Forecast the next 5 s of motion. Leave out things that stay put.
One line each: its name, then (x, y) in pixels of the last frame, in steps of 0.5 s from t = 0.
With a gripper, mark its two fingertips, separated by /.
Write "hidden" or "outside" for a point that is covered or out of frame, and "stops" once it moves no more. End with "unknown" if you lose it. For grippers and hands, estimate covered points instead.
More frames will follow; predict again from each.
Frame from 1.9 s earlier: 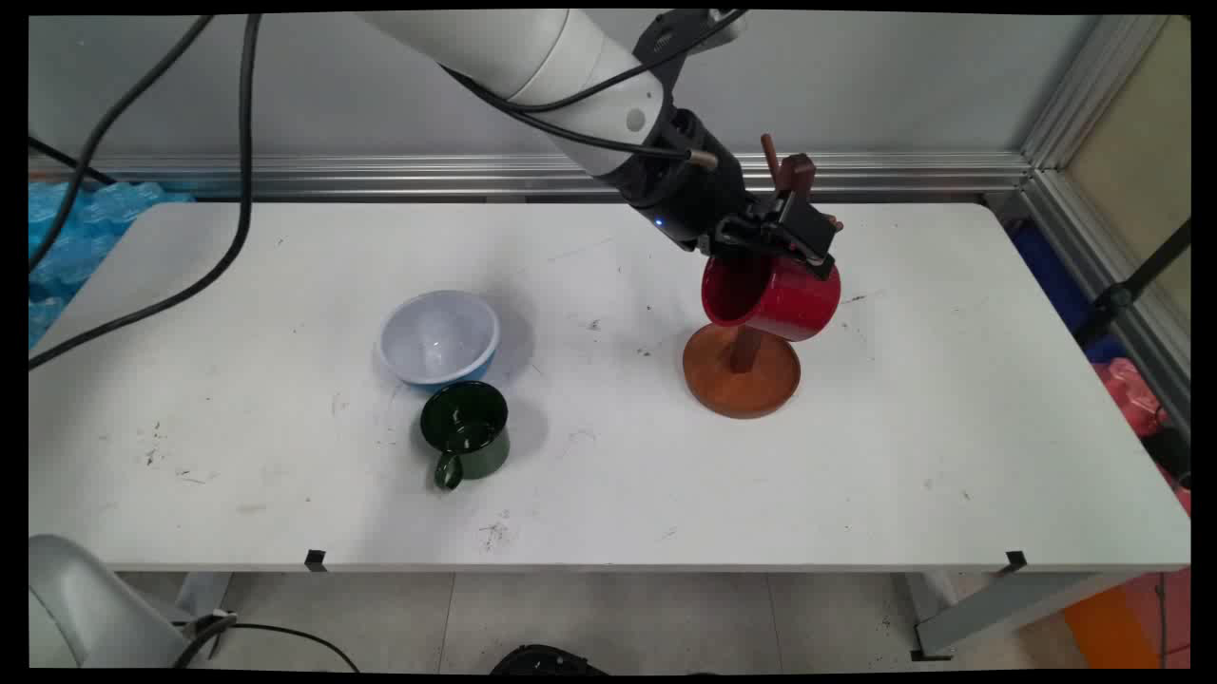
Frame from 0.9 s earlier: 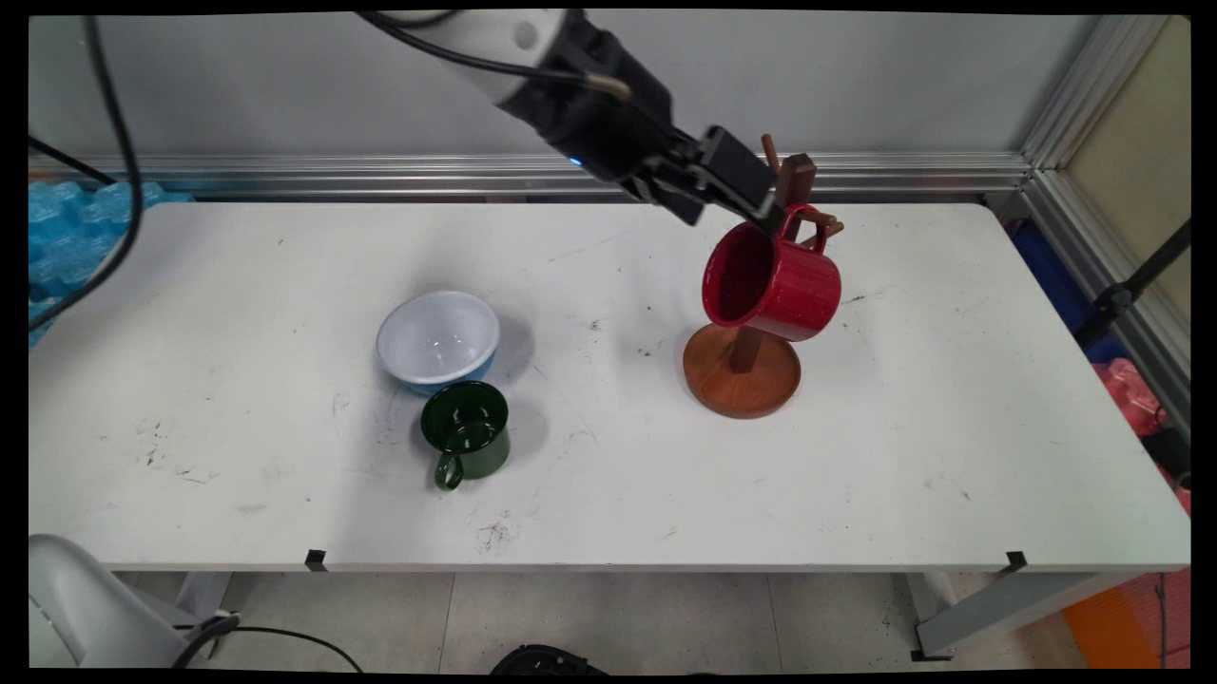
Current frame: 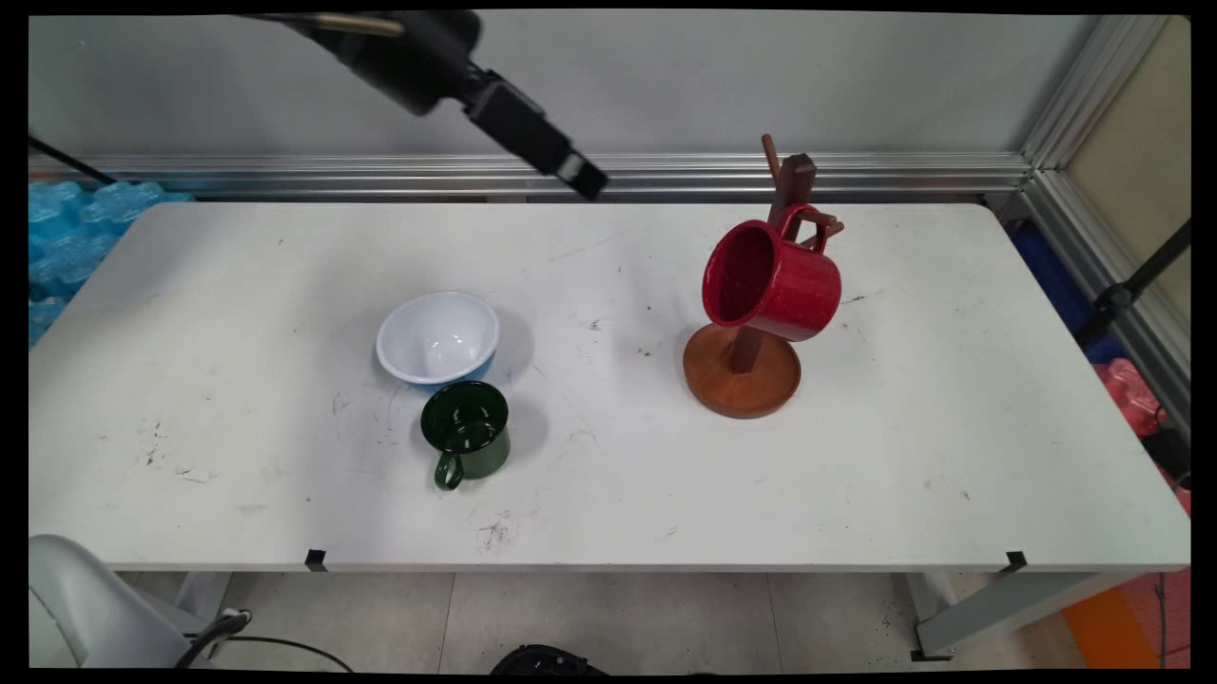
black robot gripper: (599, 190)/(569, 173) (510, 195)/(503, 147) (456, 186)/(470, 129) (448, 169)/(468, 102) (468, 170)/(484, 105) (549, 192)/(541, 135) (654, 239)/(624, 208) (725, 275)/(683, 251) (783, 305)/(734, 279) (816, 323)/(762, 293) (834, 328)/(776, 298)

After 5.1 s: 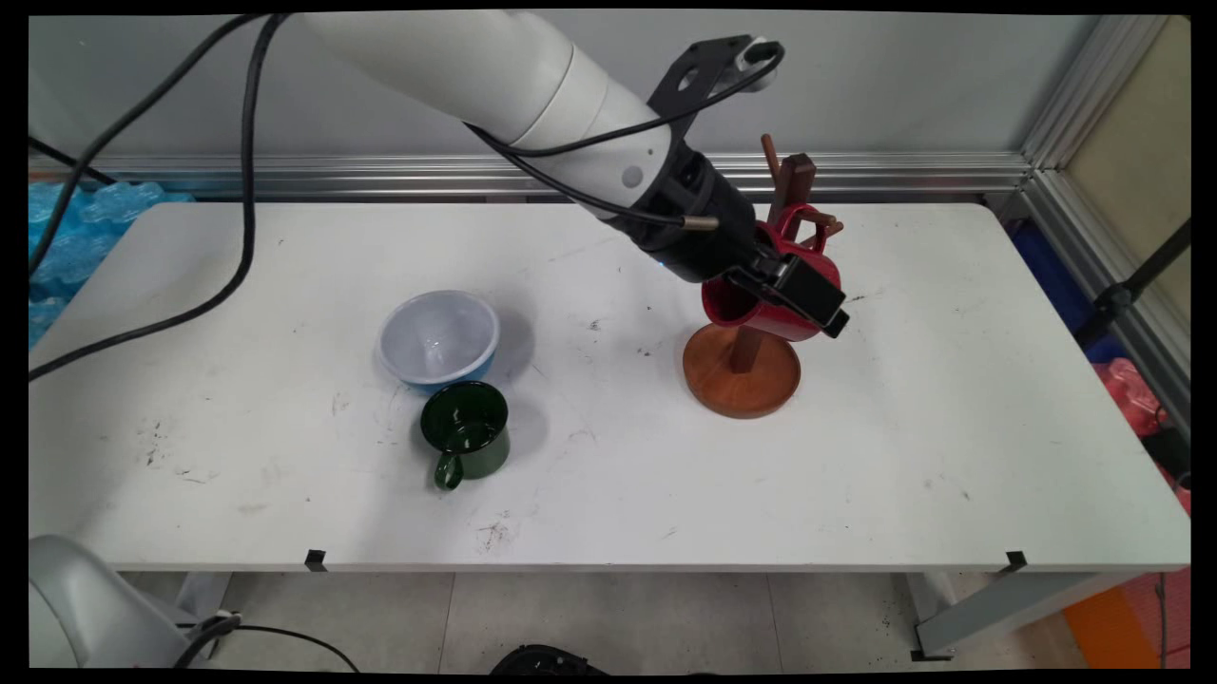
red mug: (772, 277) (774, 277) (775, 281) (772, 280) (772, 271) (779, 260) (800, 262) (796, 266) (734, 260) (646, 249) (573, 231)
black robot gripper: (839, 329)/(780, 298) (828, 318)/(801, 304) (818, 311)/(805, 303) (811, 305)/(802, 299) (812, 297)/(802, 291) (819, 287)/(810, 282) (841, 294)/(832, 288) (839, 300)/(829, 294) (771, 296)/(762, 290) (672, 287)/(665, 280) (589, 269)/(583, 262)

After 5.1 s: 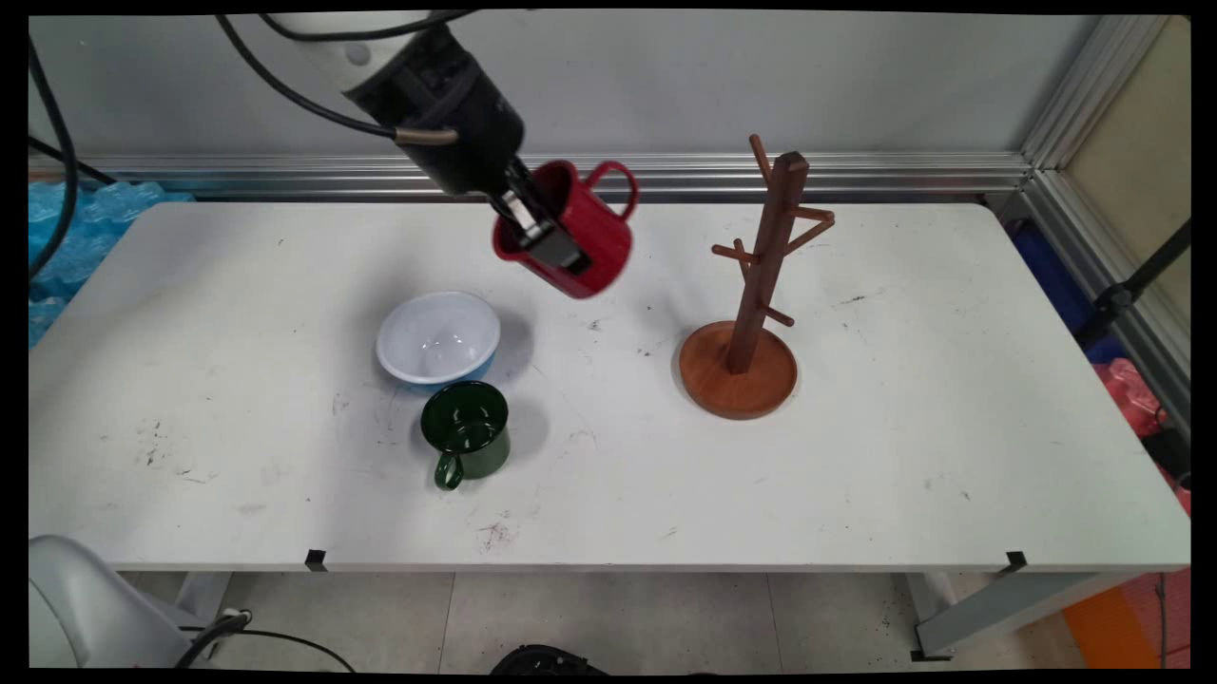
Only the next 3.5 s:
red mug: (565, 228) (525, 204) (501, 199) (487, 213) (476, 233) (473, 251) (479, 261) (493, 266)
black robot gripper: (580, 266)/(574, 258) (536, 240)/(531, 233) (508, 235)/(505, 228) (491, 246)/(490, 238) (479, 261)/(477, 253) (477, 279)/(475, 270) (485, 289)/(483, 277) (499, 303)/(494, 272)

